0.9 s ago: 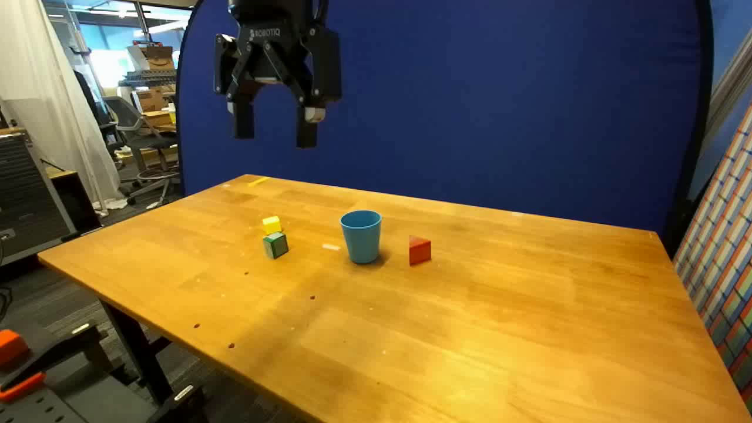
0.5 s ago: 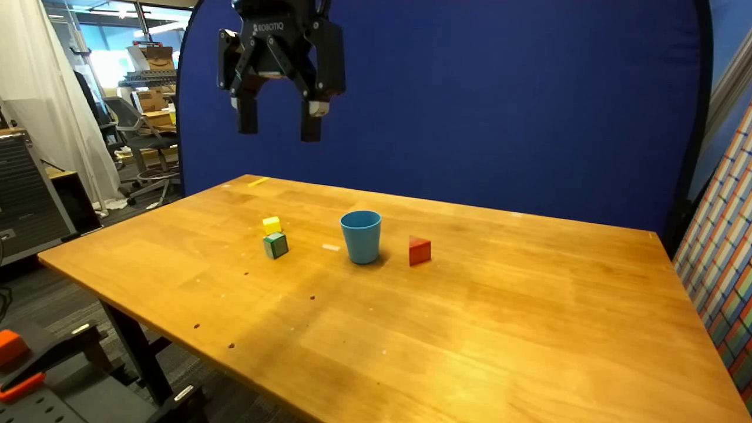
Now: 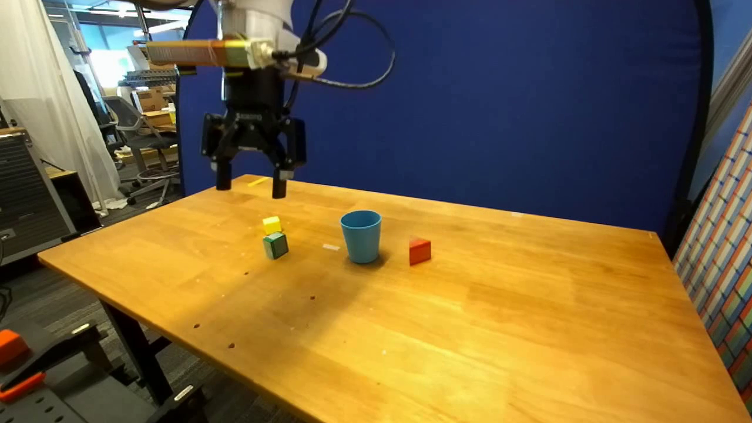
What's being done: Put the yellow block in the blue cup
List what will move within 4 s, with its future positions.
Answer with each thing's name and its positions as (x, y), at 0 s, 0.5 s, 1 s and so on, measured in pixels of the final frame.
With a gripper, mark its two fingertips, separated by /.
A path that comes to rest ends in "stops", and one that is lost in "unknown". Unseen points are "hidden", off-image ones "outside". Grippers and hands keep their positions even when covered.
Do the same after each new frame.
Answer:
yellow block: (271, 226) (271, 226) (271, 226) (271, 226) (278, 225) (287, 223) (305, 218) (353, 187) (369, 194)
gripper: (279, 199)/(227, 192) (261, 229)/(215, 227) (281, 231)/(240, 232) (287, 231)/(249, 232) (289, 233)/(251, 235) (281, 232)/(258, 234) (316, 222)/(300, 225) (368, 189)/(352, 191) (385, 197)/(369, 199)

